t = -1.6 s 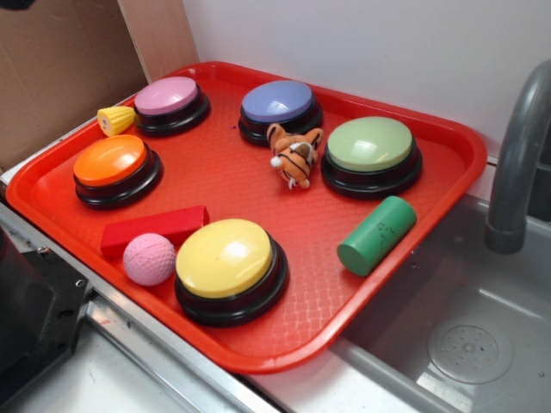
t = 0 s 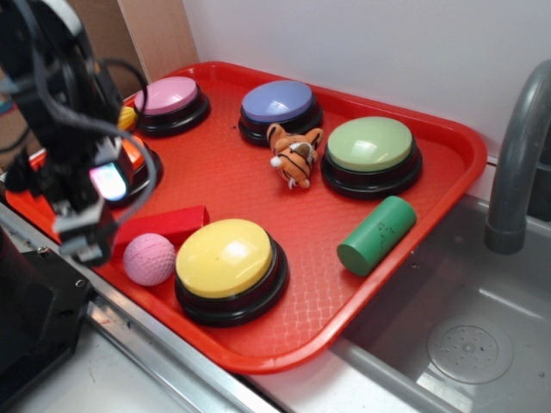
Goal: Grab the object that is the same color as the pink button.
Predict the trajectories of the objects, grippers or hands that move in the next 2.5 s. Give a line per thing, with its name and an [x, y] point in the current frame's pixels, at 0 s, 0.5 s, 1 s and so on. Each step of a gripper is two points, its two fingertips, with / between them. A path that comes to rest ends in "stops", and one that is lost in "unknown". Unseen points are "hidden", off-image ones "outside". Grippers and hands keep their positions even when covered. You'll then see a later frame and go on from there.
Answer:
pink golf ball: [149, 259] [149, 259] [151, 259] [152, 251] [134, 206] [112, 122]
robot's right gripper: [129, 188]/[119, 236] [152, 217]/[137, 272] [161, 235]/[150, 282] [172, 245]/[166, 275] [136, 195]/[140, 218] [101, 97]/[116, 110]

